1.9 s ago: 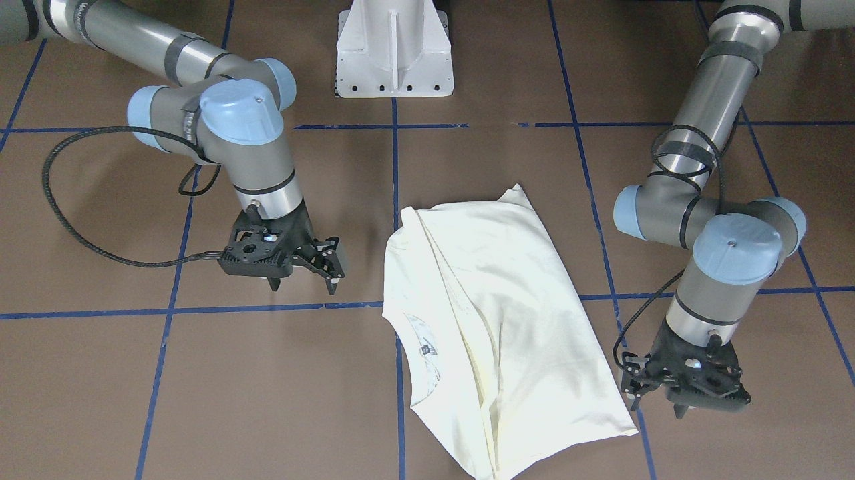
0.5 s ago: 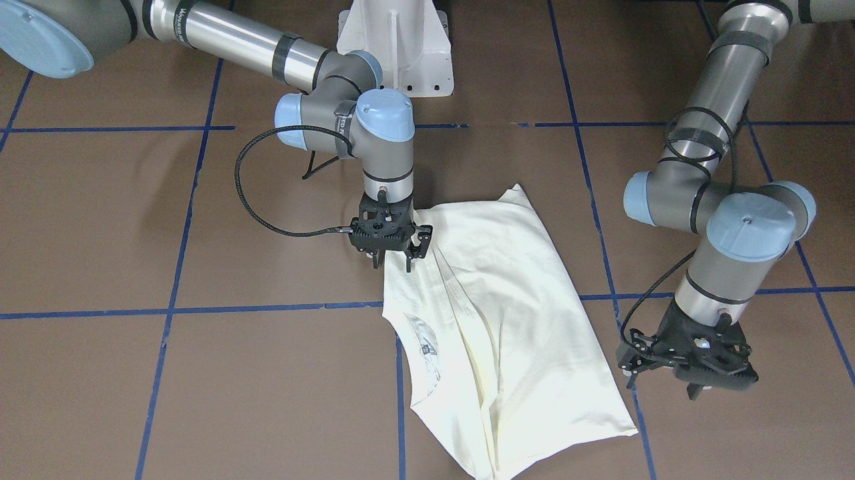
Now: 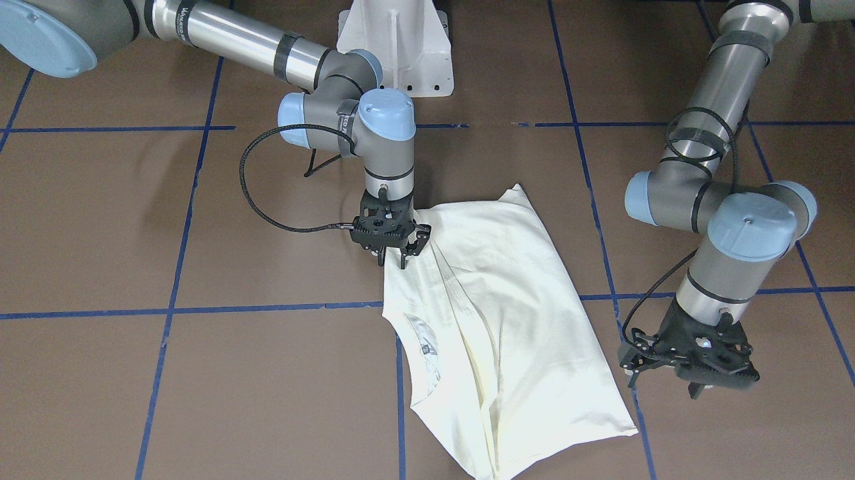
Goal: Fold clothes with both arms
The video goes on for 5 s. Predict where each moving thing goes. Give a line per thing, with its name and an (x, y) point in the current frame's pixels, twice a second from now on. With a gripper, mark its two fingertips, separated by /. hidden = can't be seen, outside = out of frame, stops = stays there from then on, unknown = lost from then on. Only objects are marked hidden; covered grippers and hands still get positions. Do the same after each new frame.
white t-shirt: (496, 333) (493, 332) (490, 330) (459, 306) (425, 278) (419, 273) stops
robot's right gripper: (404, 266)/(384, 263) (401, 269)/(386, 268) (393, 270)/(392, 270) (356, 238)/(356, 238) (342, 184)/(342, 184) (361, 173)/(337, 178) (388, 146)/(347, 160) (382, 145)/(356, 154) (382, 144)/(362, 151) (376, 146)/(372, 148) (372, 146)/(371, 146)

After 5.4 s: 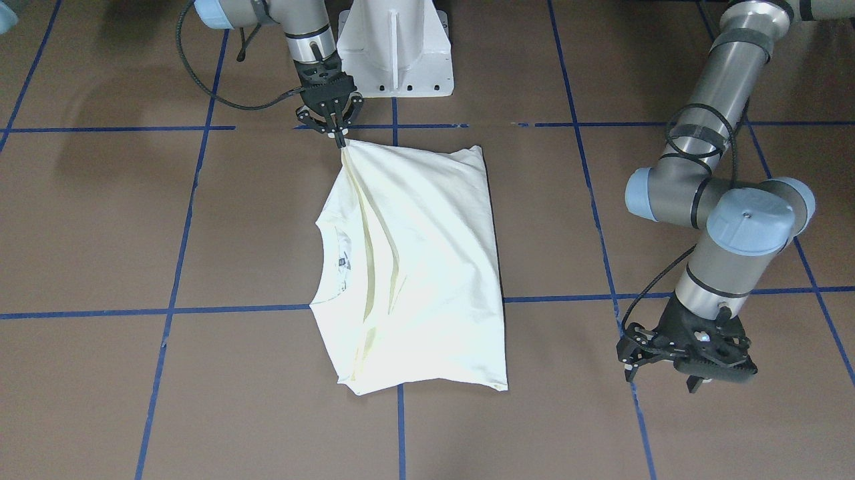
robot's left gripper: (687, 390)/(629, 379) (687, 390)/(629, 379) (686, 390)/(628, 378) (678, 387)/(620, 376) (676, 383)/(619, 373) (676, 382)/(619, 371) (676, 382)/(619, 371) (675, 382)/(618, 371) (666, 369)/(611, 359) (580, 270)/(536, 261) (508, 174)/(478, 171)
robot's right gripper: (342, 146)/(341, 146) (335, 139)/(328, 140) (360, 154)/(323, 162) (378, 214)/(337, 219) (371, 259)/(352, 261) (366, 266)/(358, 266) (352, 270)/(352, 270) (330, 273)/(330, 273) (343, 259)/(320, 261) (336, 211)/(291, 217) (323, 175)/(285, 180)

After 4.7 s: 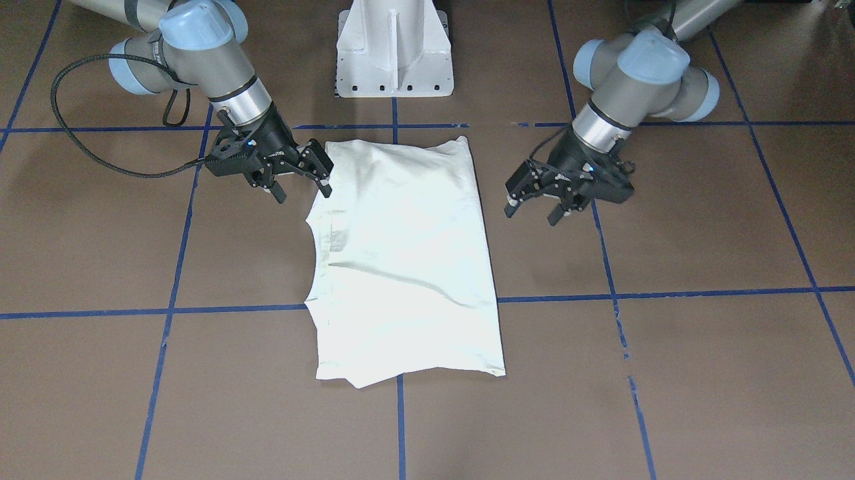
robot's left gripper: (551, 229)/(510, 221) (494, 161)/(467, 160) (479, 152)/(460, 153) (474, 148)/(455, 149) (467, 146)/(450, 146) (458, 146)/(457, 146) stops
robot's right gripper: (329, 197)/(287, 202) (323, 172)/(285, 177) (322, 172)/(284, 177) (321, 173)/(283, 177) (321, 173)/(283, 177) (328, 171)/(290, 175) (357, 164)/(323, 159) (353, 169)/(319, 161) (350, 174)/(319, 167) (349, 174)/(324, 168) (349, 175)/(325, 170)

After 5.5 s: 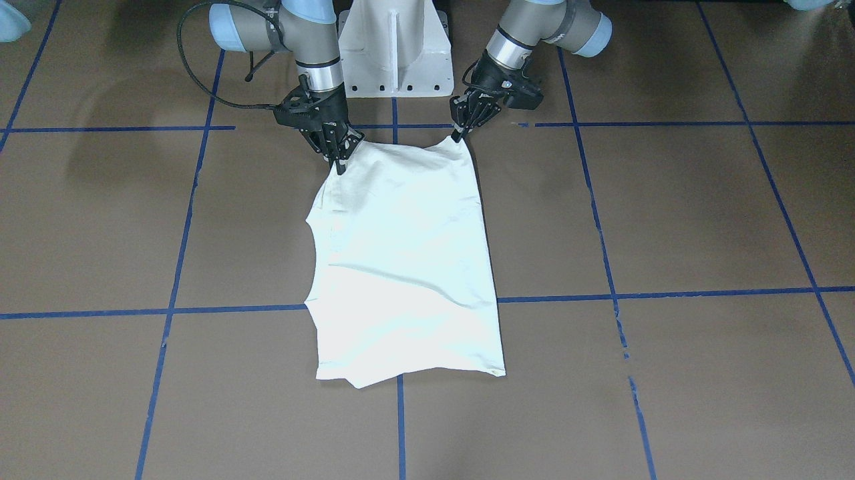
white t-shirt: (402, 263) (401, 230) (400, 197) (401, 195) (403, 221) (404, 235) (405, 247) stops
robot's left gripper: (455, 142)/(455, 142) (453, 133)/(452, 133) (450, 75)/(449, 75) (447, 57)/(446, 57) (460, 131)/(459, 131) (480, 211)/(479, 211) (494, 251)/(493, 251) (509, 254)/(484, 255) (540, 256)/(492, 252) stops
robot's right gripper: (345, 174)/(334, 172) (344, 167)/(342, 166) (329, 120)/(327, 120) (333, 129)/(331, 129) (331, 190)/(329, 189) (344, 253)/(342, 252) (342, 281)/(340, 280) (358, 284)/(324, 277) (383, 256)/(334, 253) (386, 237)/(339, 242) (384, 239)/(338, 244)

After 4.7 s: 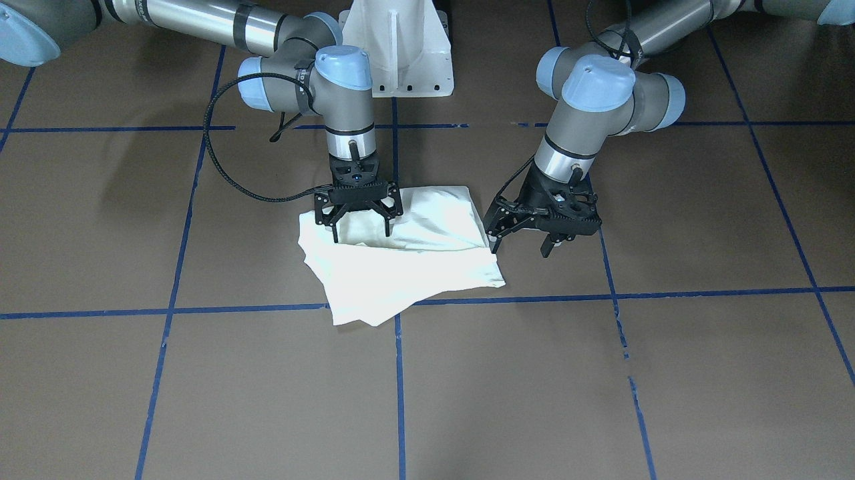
robot's left gripper: (541, 256)/(493, 252) (541, 255)/(494, 252) (541, 255)/(494, 251) (541, 255)/(494, 251) (522, 243)/(477, 232) (478, 202)/(440, 186) (464, 192)/(427, 175) (463, 196)/(426, 181) (467, 204)/(430, 190) (459, 207)/(422, 195) (450, 194)/(413, 180)
robot's right gripper: (386, 235)/(339, 241) (382, 245)/(336, 249) (380, 279)/(332, 281) (364, 330)/(312, 329) (358, 343)/(301, 345) (358, 339)/(300, 342) (357, 338)/(300, 342) (357, 338)/(300, 342) (356, 337)/(299, 341) (353, 336)/(296, 340) (349, 335)/(292, 338)

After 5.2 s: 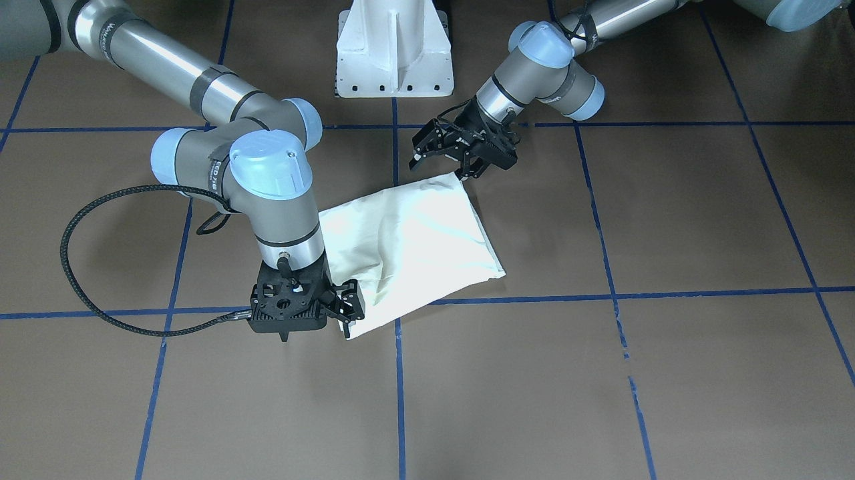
robot's left gripper: (446, 186)/(411, 170) (451, 157)/(418, 137) (449, 164)/(417, 148) (449, 196)/(417, 189) (448, 188)/(415, 179) (530, 204)/(486, 190) (761, 239)/(696, 221) outside outside outside outside
robot's right gripper: (347, 334)/(290, 338) (346, 334)/(289, 338) (346, 333)/(289, 337) (346, 333)/(289, 337) (340, 335)/(282, 338) (246, 328)/(181, 338) (11, 311)/outside outside outside outside outside

